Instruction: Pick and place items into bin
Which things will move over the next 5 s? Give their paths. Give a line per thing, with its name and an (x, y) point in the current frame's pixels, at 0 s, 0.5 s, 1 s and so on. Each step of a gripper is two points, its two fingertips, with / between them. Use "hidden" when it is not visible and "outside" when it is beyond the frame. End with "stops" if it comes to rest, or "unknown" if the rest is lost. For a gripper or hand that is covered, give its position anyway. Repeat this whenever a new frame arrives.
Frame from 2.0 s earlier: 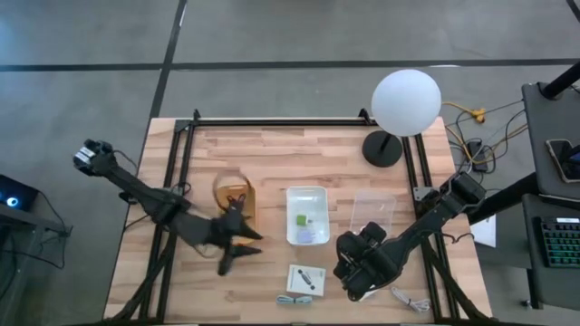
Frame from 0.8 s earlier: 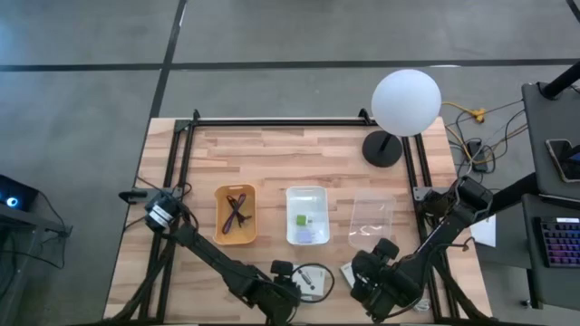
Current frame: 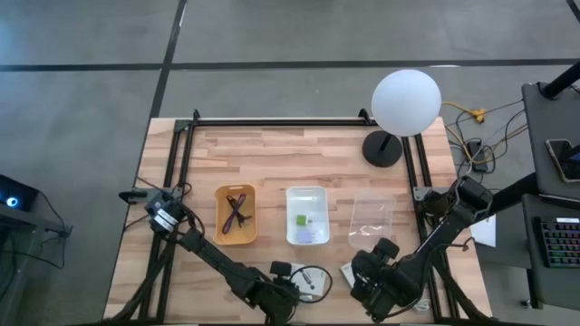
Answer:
light blue coiled cable: (295, 300) (286, 282) (260, 238) (242, 213) (246, 217) (249, 222) stops
robot's left gripper: (292, 294)/(291, 302) (286, 296)/(286, 297) (244, 238)/(245, 238) (235, 222)/(236, 222) (231, 216)/(238, 216) (267, 254)/(269, 261) (283, 268)/(284, 273) stops
robot's right gripper: (356, 275)/(367, 257) (356, 274)/(367, 256) (356, 264)/(370, 249) (351, 258)/(365, 243) (349, 258)/(362, 243) (349, 270)/(358, 252) (370, 286)/(379, 267) (412, 312)/(419, 291) (407, 310)/(415, 291) (398, 309)/(404, 298) (397, 287)/(398, 287)

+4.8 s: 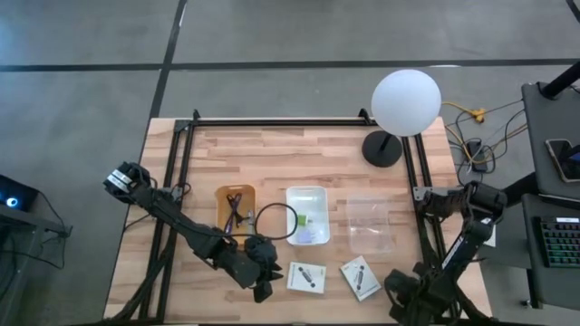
white coiled cable: hidden (383, 276) (332, 247) (314, 254) (312, 250) (312, 253) (285, 229) hidden (241, 227) stops
robot's left gripper: (282, 271)/(283, 276) (285, 270)/(287, 275) (294, 239)/(299, 250) (304, 224)/(308, 235) (302, 237)/(304, 249) (308, 236)/(309, 245) (287, 226)/(287, 226) (235, 214)/(235, 214) (230, 203)/(234, 207) (259, 208)/(260, 219) (306, 269)/(306, 270)
robot's right gripper: (405, 296)/(406, 293) (370, 265)/(371, 265) (324, 244)/(324, 243) (305, 254)/(305, 253) (302, 251)/(302, 251) (301, 252)/(301, 252) (308, 262)/(310, 257) (311, 263)/(315, 255) (310, 261)/(314, 254) (346, 279)/(349, 269) (374, 295)/(377, 292)

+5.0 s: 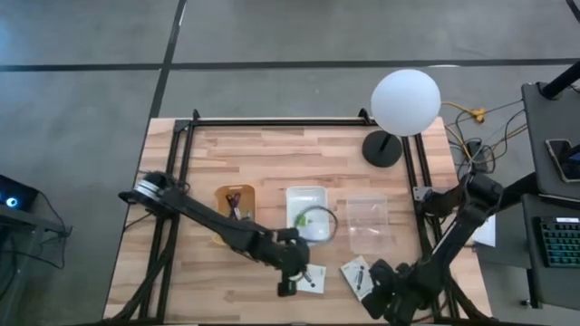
light blue coiled cable: (250, 223) (250, 223) (250, 223) (250, 223) (250, 223) (250, 223) (250, 223) (250, 224) (253, 233) (256, 238) (256, 238)
white coiled cable: (242, 228) (242, 228) (242, 228) (242, 228) (242, 228) (242, 228) (242, 228) (243, 229) (246, 237) (248, 242) (248, 242)
white product box: (306, 278) (306, 278) (307, 278) (308, 277) (304, 276) (295, 274) (289, 273) stops
white product box: (361, 278) (360, 278) (346, 281) stops
orange bin: (236, 215) (236, 215) (236, 215) (236, 215) (236, 215) (236, 215) (236, 215) (237, 216) (240, 223) (242, 228) (242, 228)
robot's left gripper: (306, 269)/(306, 270) (336, 283)/(336, 283) (319, 285)/(319, 285) (301, 281)/(301, 281) (291, 281)/(291, 281) (276, 281)/(276, 281) (281, 267)/(281, 267) (279, 256)/(279, 256) (280, 269)/(280, 269) stops
robot's right gripper: (374, 295)/(377, 292) (379, 279)/(379, 279) (354, 290)/(354, 290) (337, 299)/(337, 299) (325, 285)/(325, 285) (321, 288)/(321, 288) (308, 284)/(308, 282) (311, 287)/(311, 285) (303, 292)/(303, 290) (302, 280)/(302, 278) (309, 288)/(309, 286)

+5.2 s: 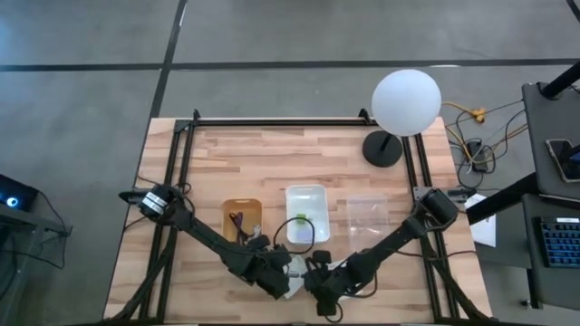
white product box: (291, 276) (291, 275) (288, 274) (286, 273) (285, 273) (285, 273) (287, 274) (285, 275) (284, 278) (283, 284) (288, 288)
robot's left gripper: (282, 265)/(282, 265) (285, 269)/(285, 269) (277, 265)/(277, 265) (262, 276)/(262, 276) (255, 256)/(255, 256) (273, 273)/(273, 273) (273, 274)/(273, 274) (273, 277)/(273, 277) (266, 279)/(266, 279) (274, 287)/(274, 287) (277, 284)/(277, 284)
robot's right gripper: (308, 287)/(308, 284) (304, 280)/(304, 278) (302, 278)/(302, 276) (304, 280)/(304, 278) (304, 281)/(304, 279) (305, 284)/(305, 282) (303, 285)/(303, 283) (305, 285)/(305, 283) (305, 286)/(304, 278) (294, 276)/(295, 268) (279, 284)/(279, 275)

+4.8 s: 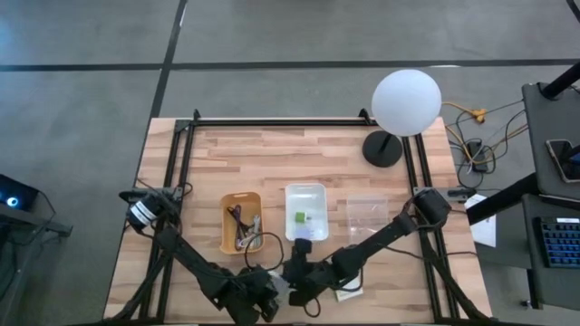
white product box: (282, 288) (297, 289) (306, 287) (308, 286) (310, 288) (305, 296) (302, 300) (296, 298) (291, 296) (289, 296) (291, 300)
robot's left gripper: (276, 289)/(276, 289) (278, 283)/(278, 283) (291, 287)/(291, 287) (302, 281)/(302, 281) (293, 287)/(293, 287) (284, 296)/(284, 296) (284, 295)/(284, 295) (282, 294)/(282, 295) (282, 297)/(282, 297) (282, 296)/(282, 296) (286, 289)/(286, 289)
robot's right gripper: (282, 278)/(283, 270) (280, 291)/(280, 281) (323, 291)/(323, 281) (323, 280)/(324, 272) (329, 286)/(329, 278) (325, 289)/(325, 280) (321, 301)/(323, 293) (307, 302)/(310, 296) (288, 291)/(291, 285) (290, 296)/(293, 290) (292, 310)/(295, 305)

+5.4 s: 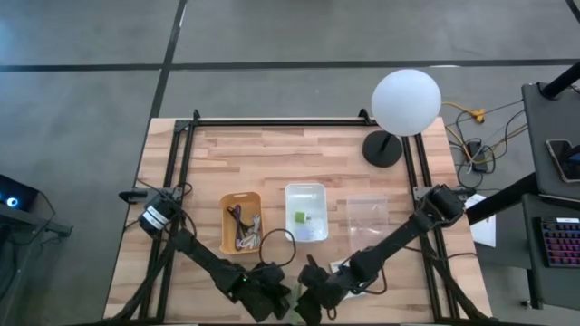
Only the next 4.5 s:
robot's right gripper: (294, 306)/(297, 300) (287, 300)/(289, 293) (279, 297)/(279, 289) (300, 279)/(295, 272) (295, 273)/(290, 266) (295, 277)/(289, 270) (298, 277)/(292, 270) (303, 279)/(298, 273) (308, 288)/(302, 283) (310, 292)/(306, 289)

